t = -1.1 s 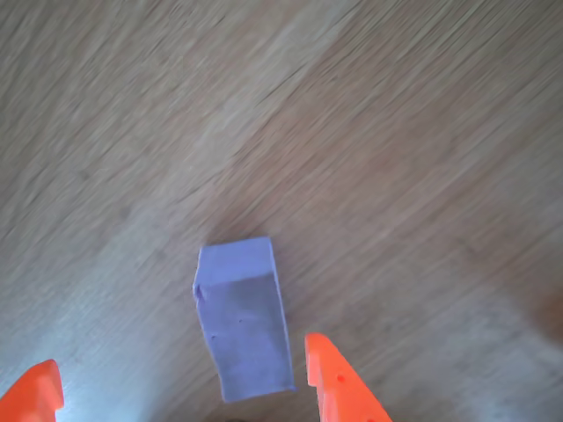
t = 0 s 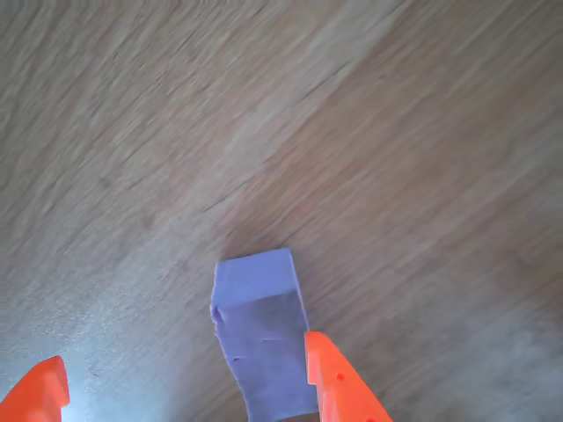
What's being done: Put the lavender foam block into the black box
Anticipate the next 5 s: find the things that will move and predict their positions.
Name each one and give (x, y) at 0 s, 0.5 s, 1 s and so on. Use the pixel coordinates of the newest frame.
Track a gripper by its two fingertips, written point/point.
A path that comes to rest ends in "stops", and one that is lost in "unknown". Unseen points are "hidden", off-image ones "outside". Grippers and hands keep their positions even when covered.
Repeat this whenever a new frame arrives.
lavender foam block: (267, 338) (238, 321) (234, 320) (248, 331) (262, 342) (265, 345) (265, 345) (309, 300) (365, 243) hidden hidden
orange gripper: (59, 356)/(310, 332) (69, 354)/(310, 333) (102, 350)/(310, 333) (151, 343)/(311, 332) (200, 337)/(311, 332) (210, 336)/(311, 332) (210, 337)/(311, 332) (158, 345)/(311, 334) (92, 355)/(310, 337) (132, 353)/(309, 335) (242, 343)/(308, 332)

